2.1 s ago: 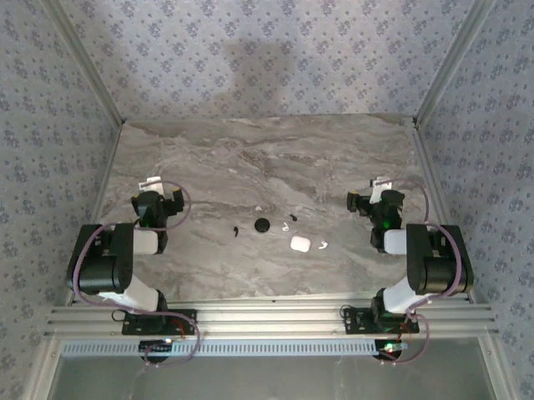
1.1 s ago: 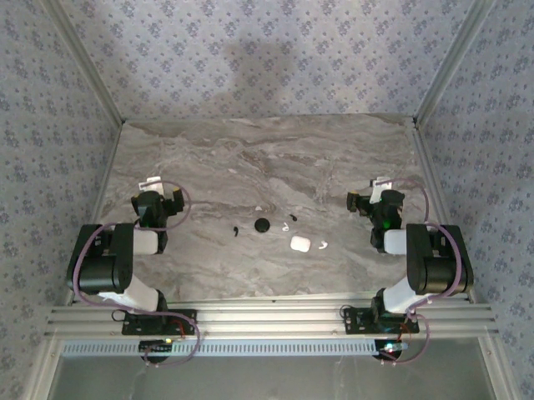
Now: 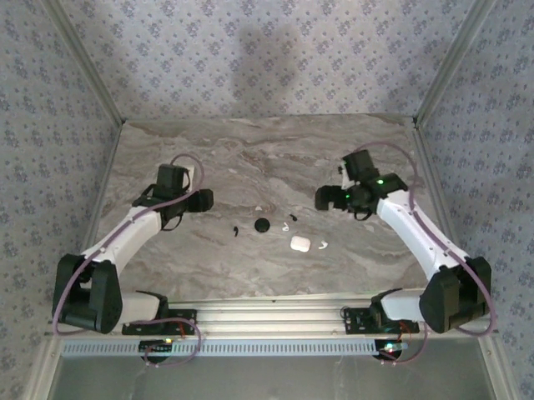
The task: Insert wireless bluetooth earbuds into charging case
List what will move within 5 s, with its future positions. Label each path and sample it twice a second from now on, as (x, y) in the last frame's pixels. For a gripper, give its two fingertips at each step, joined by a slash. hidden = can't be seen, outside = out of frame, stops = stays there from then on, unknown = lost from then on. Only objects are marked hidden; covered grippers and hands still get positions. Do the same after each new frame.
white charging case: (300, 243) (300, 243) (300, 243) (300, 243) (299, 239) (293, 212) (282, 184) (269, 192) (269, 192) (271, 191) (275, 189)
robot's left gripper: (188, 197)/(208, 196) (195, 206)/(214, 204) (196, 208)/(215, 205) (196, 209)/(215, 207) (197, 209)/(216, 207) (227, 191)/(242, 195) (258, 192)/(268, 206) (265, 189)/(274, 202) (268, 189)/(273, 196) stops
robot's right gripper: (321, 204)/(351, 206) (293, 240)/(322, 241) (289, 242)/(315, 244) (289, 243)/(312, 246) (293, 244)/(310, 246) (289, 203)/(304, 208) (275, 178)/(285, 182) (264, 189)/(274, 192) (265, 189)/(274, 192) (268, 190)/(282, 191) (301, 188)/(309, 177)

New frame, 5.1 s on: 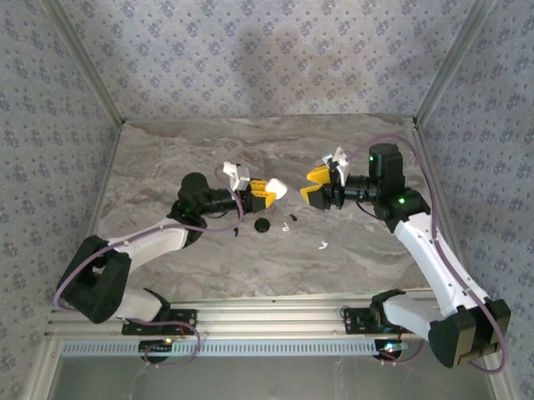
white charging case: (275, 189) (279, 191) (279, 194) (292, 204) (288, 213) (285, 212) (285, 211) (284, 209) (285, 210) (279, 207) (277, 204)
robot's left gripper: (274, 189)/(275, 193) (278, 190)/(278, 195) (279, 193)/(279, 199) (277, 191)/(278, 209) (278, 211)/(278, 228) (281, 209)/(281, 221) (282, 211)/(282, 217) (281, 211)/(281, 217) (281, 213)/(282, 219) (276, 213)/(277, 218) (276, 208)/(278, 212)
robot's right gripper: (301, 193)/(307, 180) (290, 200)/(291, 184) (285, 200)/(284, 195) (296, 209)/(296, 203) (292, 218)/(292, 213) (288, 217)/(287, 211) (286, 217)/(286, 209) (293, 209)/(294, 196) (297, 198)/(300, 186) (318, 210)/(329, 208) (328, 242)/(340, 246)

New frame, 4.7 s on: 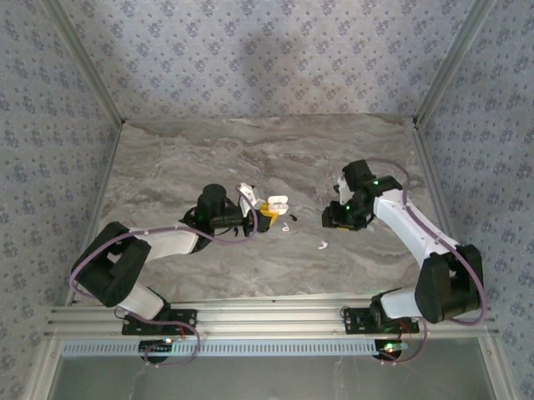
robot's right gripper: (325, 226)/(337, 228) (325, 241)/(337, 245) (321, 241)/(331, 244) (309, 235)/(320, 238) (318, 235)/(328, 237) (318, 242)/(327, 244) (318, 244)/(326, 246) (318, 246)/(325, 246) (319, 244)/(325, 242) (321, 236)/(330, 234) (319, 247)/(328, 250)

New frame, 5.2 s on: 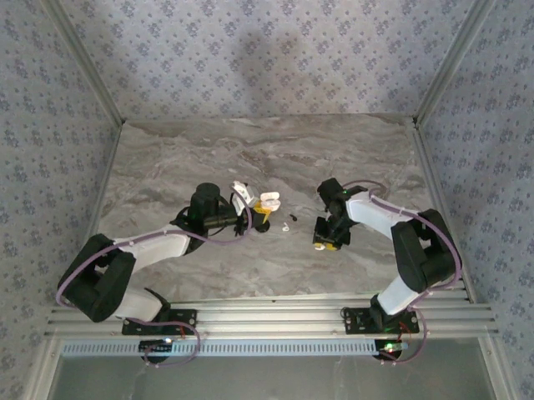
white charging case: (270, 202) (270, 202) (270, 202) (272, 208) (280, 209) stops
white earbud: (320, 246) (320, 246) (321, 246) hidden hidden hidden hidden hidden hidden hidden (287, 208)
robot's left gripper: (268, 206)/(270, 210) (268, 206)/(270, 210) (268, 206)/(270, 210) (270, 212)/(272, 216) (278, 213)/(280, 218) stops
robot's right gripper: (318, 247)/(326, 249) (320, 247)/(327, 249) (321, 247)/(326, 249) (321, 221)/(326, 220) (302, 201)/(305, 197) (292, 205)/(294, 201) (290, 207)/(292, 202) (290, 207)/(292, 203) (288, 210)/(290, 204) (282, 218)/(289, 204) (287, 208)/(297, 195)

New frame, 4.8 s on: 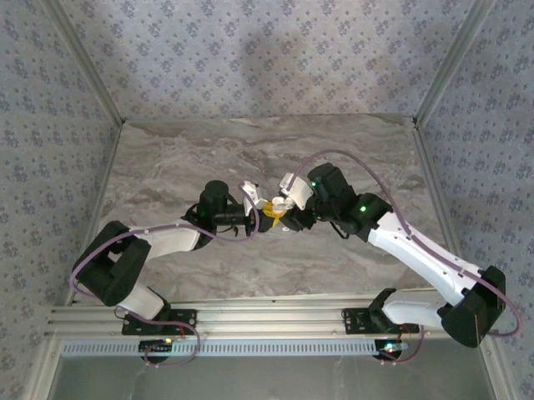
white charging case: (282, 207) (282, 207) (281, 206) (281, 205) (274, 207) (261, 208) (252, 208) stops
white earbud: (286, 208) (287, 208) (286, 208) (285, 207) (278, 208) (266, 209) (257, 208) stops
white earbud: (285, 227) (285, 227) (285, 227) (285, 227) (285, 227) (285, 227) (285, 227) (285, 227) (285, 227) hidden (302, 241)
robot's left gripper: (281, 211)/(282, 215) (281, 211)/(282, 215) (282, 211)/(283, 216) (281, 211)/(282, 216) (272, 209)/(274, 214) (259, 213)/(261, 217) (250, 213)/(253, 217) stops
robot's right gripper: (281, 217)/(291, 201) (297, 196)/(304, 191) (294, 201)/(299, 199) (291, 208)/(295, 206) (300, 208)/(308, 206) (293, 227)/(303, 227) (284, 231)/(294, 230) (283, 230)/(291, 229) (285, 231)/(290, 230) (296, 241)/(300, 238) (301, 245)/(305, 241)

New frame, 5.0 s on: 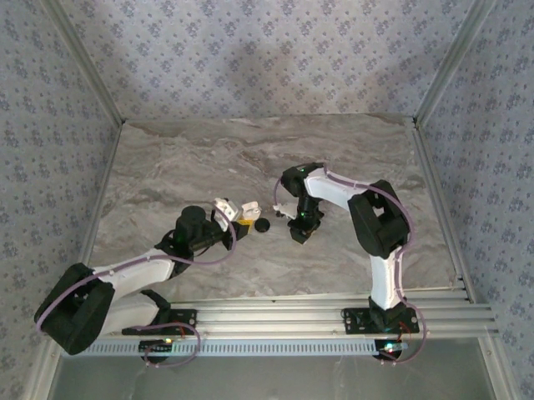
robot's right gripper: (302, 245)/(305, 241) (300, 240)/(307, 233) (291, 230)/(302, 228) (286, 238)/(296, 236) (288, 245)/(298, 242) (289, 248)/(298, 245) (303, 250)/(316, 251) (298, 248)/(309, 250) (295, 241)/(306, 243) stops

